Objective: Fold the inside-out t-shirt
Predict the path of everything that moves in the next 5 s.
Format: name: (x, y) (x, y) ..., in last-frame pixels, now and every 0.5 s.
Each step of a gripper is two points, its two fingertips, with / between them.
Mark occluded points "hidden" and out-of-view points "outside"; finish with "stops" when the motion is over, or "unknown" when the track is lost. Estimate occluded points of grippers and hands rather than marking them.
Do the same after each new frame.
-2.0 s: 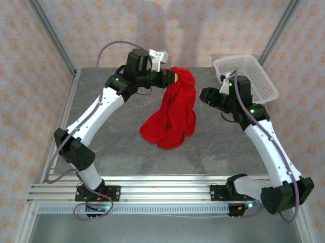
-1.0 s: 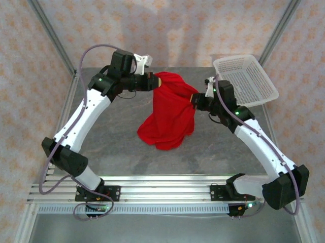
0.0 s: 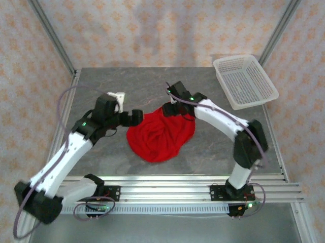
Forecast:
red t-shirt: (160, 134) (160, 133) (162, 128) (177, 127) (177, 127) (177, 127) (176, 127) (177, 126) (177, 126) (175, 124) (171, 118)
robot's left gripper: (123, 113)/(141, 114) (143, 123)/(161, 121) (129, 134)/(133, 132) (121, 126)/(131, 120) (144, 109)/(157, 105) (153, 105)/(153, 105) (150, 95)/(150, 95) (153, 101)/(153, 101) (152, 101)/(152, 101) (149, 100)/(149, 100) (126, 87)/(129, 86)
robot's right gripper: (167, 111)/(177, 108) (165, 119)/(165, 119) (186, 104)/(186, 104) (193, 114)/(193, 114) (196, 128)/(196, 128) (203, 132)/(203, 132) (198, 123)/(207, 126) (165, 107)/(176, 106) (179, 104)/(189, 103) (185, 107)/(185, 107) (180, 89)/(180, 89)

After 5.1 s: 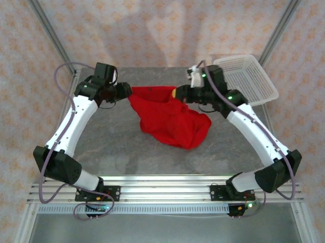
red t-shirt: (171, 117) (166, 130) (166, 129) (166, 129) (165, 129) (165, 129) (167, 129) stops
robot's left gripper: (120, 94)/(128, 91) (114, 117)/(125, 109) (138, 128)/(151, 125) (150, 137)/(151, 137) (153, 113)/(153, 113) (155, 114)/(155, 114) (138, 114)/(139, 114) (122, 109)/(133, 106) (144, 121)/(152, 119) (151, 119)/(158, 117) (152, 110)/(152, 110)
robot's right gripper: (174, 93)/(174, 93) (164, 97)/(171, 98) (161, 128)/(168, 128) (166, 128)/(166, 128) (183, 136)/(186, 136) (164, 122)/(174, 116) (161, 116)/(161, 116) (161, 111)/(161, 111) (162, 112)/(162, 112) stops

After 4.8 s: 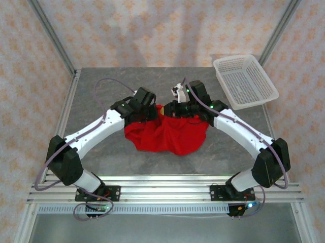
red t-shirt: (167, 131) (166, 130) (165, 129) (164, 128) (164, 127) (164, 128) (161, 125) (160, 121) (162, 124) stops
robot's left gripper: (153, 114)/(155, 113) (152, 100)/(152, 100) (155, 98)/(155, 98) (151, 96)/(151, 96) (133, 101)/(138, 99) (129, 108)/(136, 103) (148, 106)/(148, 106) (155, 77)/(155, 77) (155, 85)/(155, 85) stops
robot's right gripper: (162, 112)/(162, 112) (173, 114)/(174, 114) (168, 112)/(178, 107) (159, 107)/(159, 107) (158, 101)/(158, 101) (158, 102)/(158, 102) (157, 101)/(157, 101) (166, 114)/(170, 114) (166, 89)/(173, 87) (161, 98)/(169, 100) (160, 96)/(168, 99)

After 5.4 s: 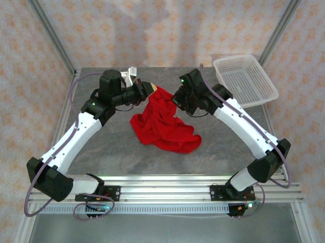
red t-shirt: (163, 125) (164, 128) (164, 131) (164, 131) (163, 130) (163, 129) (164, 131) stops
robot's left gripper: (155, 88)/(155, 88) (152, 99)/(152, 99) (137, 103)/(142, 100) (136, 115)/(144, 111) (145, 113)/(146, 112) (147, 98)/(147, 98) (161, 108)/(161, 108) (161, 106)/(161, 106) (158, 105)/(158, 105) (146, 112)/(146, 112) (145, 112)/(156, 115)
robot's right gripper: (175, 102)/(175, 102) (167, 94)/(167, 94) (170, 92)/(170, 92) (155, 114)/(164, 116) (157, 120)/(157, 120) (174, 138)/(177, 137) (171, 114)/(177, 113) (161, 117)/(167, 118) (164, 120)/(164, 120) (178, 116)/(178, 116) (175, 125)/(175, 125)

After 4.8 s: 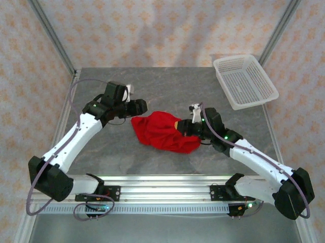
robot's left gripper: (136, 110)/(146, 107) (151, 117)/(161, 126) (163, 124)/(165, 127) (173, 122)/(173, 122) (175, 117)/(175, 117) (174, 118)/(174, 118) (170, 114)/(170, 114) (165, 112)/(165, 112) (164, 112)/(164, 112) (145, 110)/(152, 110) (149, 112)/(156, 114)
robot's right gripper: (176, 124)/(176, 124) (172, 123)/(172, 123) (173, 124)/(173, 124) (187, 126)/(190, 126) (183, 126)/(189, 124) (176, 122)/(178, 122) (177, 127)/(177, 127) (175, 120)/(180, 121) (174, 123)/(174, 123) (179, 121)/(179, 121) (172, 118)/(172, 118)

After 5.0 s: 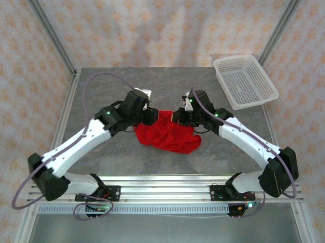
robot's left gripper: (149, 112)/(156, 113) (156, 120)/(165, 121) (161, 116)/(162, 116) (165, 106)/(165, 106) (166, 110)/(166, 110) (168, 111)/(168, 111) (155, 103)/(155, 103) (141, 103)/(149, 104) (145, 116)/(155, 118) (149, 123)/(161, 128) (157, 133)/(167, 139)
robot's right gripper: (173, 118)/(173, 118) (172, 118)/(172, 118) (172, 118)/(172, 118) (182, 120)/(182, 120) (182, 122)/(188, 122) (170, 114)/(179, 108) (174, 111)/(174, 111) (169, 111)/(169, 111) (168, 110)/(168, 110) (168, 109)/(168, 109) (182, 127)/(186, 127)

